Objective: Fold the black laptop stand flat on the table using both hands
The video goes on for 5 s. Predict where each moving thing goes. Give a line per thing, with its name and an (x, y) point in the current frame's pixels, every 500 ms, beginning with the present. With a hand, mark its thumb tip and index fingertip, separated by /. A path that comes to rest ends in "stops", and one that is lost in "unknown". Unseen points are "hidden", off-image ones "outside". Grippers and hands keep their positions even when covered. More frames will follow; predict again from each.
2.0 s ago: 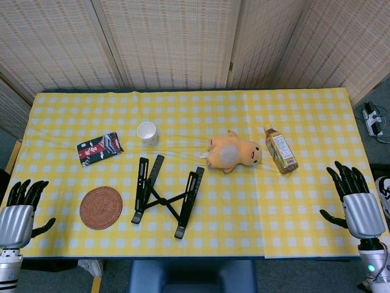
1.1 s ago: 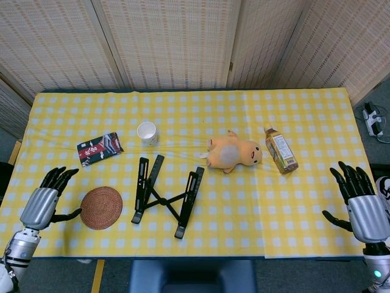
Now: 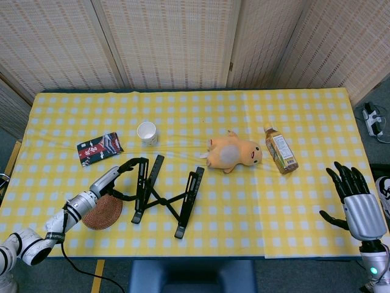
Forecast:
black folding laptop stand: (167, 195) (168, 197) (172, 203) stops
left robot hand: (139, 197)/(145, 160) (143, 209)/(152, 175) (143, 227)/(152, 183) (141, 235)/(149, 188) (140, 236)/(147, 189) (140, 236)/(147, 189) (138, 235)/(146, 188) (137, 235)/(145, 189) (135, 238)/(143, 191) stops
right robot hand: (320, 212)/(327, 168) (317, 211)/(323, 168) (307, 214)/(309, 172) (264, 227)/(255, 183) (218, 241)/(203, 193) (200, 238)/(188, 191) (194, 240)/(182, 198) (192, 244)/(180, 204) (192, 241)/(181, 198) (189, 233)/(180, 192) (185, 241)/(174, 199)

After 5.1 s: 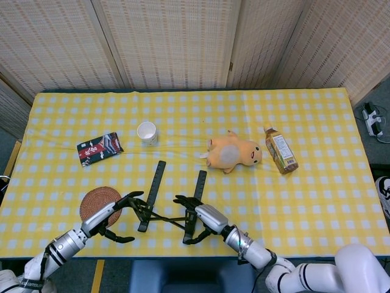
left robot hand: (134, 239)/(144, 192) (133, 241)/(143, 195) (132, 241)/(142, 196) (131, 238)/(141, 201) (139, 237)/(146, 207) (144, 229)/(148, 207) (146, 226)/(148, 207) (141, 225)/(146, 207) stops
right robot hand: (185, 242)/(173, 200) (188, 230)/(173, 193) (189, 229)/(174, 193) (193, 236)/(177, 199) (194, 236)/(177, 199) (195, 235)/(178, 198) (196, 236)/(180, 198) (196, 236)/(181, 198) (200, 235)/(185, 198) (204, 241)/(188, 205) (209, 246)/(192, 211)

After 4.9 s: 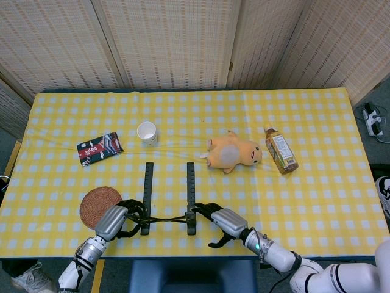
left robot hand: (140, 225)/(145, 208) (140, 225)/(146, 208) (140, 224)/(144, 208) (137, 225)/(143, 203) (129, 222)/(135, 197) (124, 214)/(129, 188) (124, 201)/(133, 174) (133, 189)/(148, 159) (138, 182)/(154, 152) (141, 182)/(157, 152) (143, 183)/(157, 152)
right robot hand: (208, 245)/(191, 209) (210, 253)/(194, 215) (211, 261)/(193, 221) (201, 244)/(186, 204) (193, 223)/(181, 183) (198, 200)/(190, 160) (207, 198)/(197, 162) (216, 213)/(196, 183) (217, 212)/(196, 184) (214, 210)/(193, 183) (208, 210)/(187, 184)

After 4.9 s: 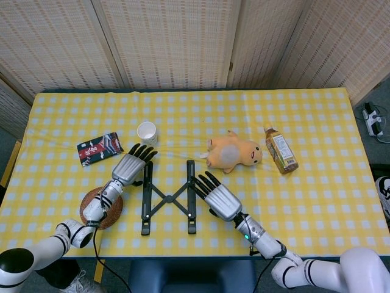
black folding laptop stand: (169, 198) (169, 198) (169, 198) (169, 198) (167, 198) (166, 199) (167, 202) (167, 205) stops
left robot hand: (143, 183)/(157, 152) (143, 183)/(157, 152) (142, 183)/(156, 152) (142, 184)/(155, 153) (142, 185)/(156, 155) (145, 187)/(159, 157) (150, 192)/(165, 162) (149, 192)/(163, 161) (134, 188)/(145, 153) (124, 187)/(131, 150) (120, 187)/(127, 151)
right robot hand: (210, 210)/(189, 184) (202, 208)/(180, 184) (197, 207)/(181, 190) (196, 207)/(180, 193) (193, 210)/(176, 195) (190, 212)/(173, 197) (185, 215)/(167, 201) (183, 218)/(162, 204) (180, 223)/(152, 210) (179, 222)/(148, 211) (179, 222)/(148, 212)

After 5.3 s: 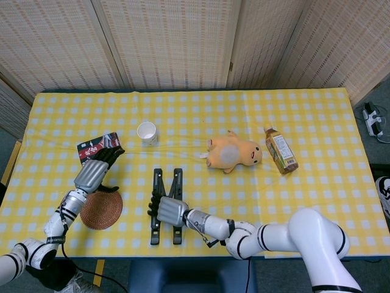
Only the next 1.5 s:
left robot hand: (119, 187)/(125, 151) (119, 188)/(125, 151) (113, 186)/(118, 149) (93, 183)/(95, 145)
right robot hand: (179, 222)/(148, 213) (177, 222)/(153, 213) (183, 215)/(158, 200) (210, 190)/(188, 167)

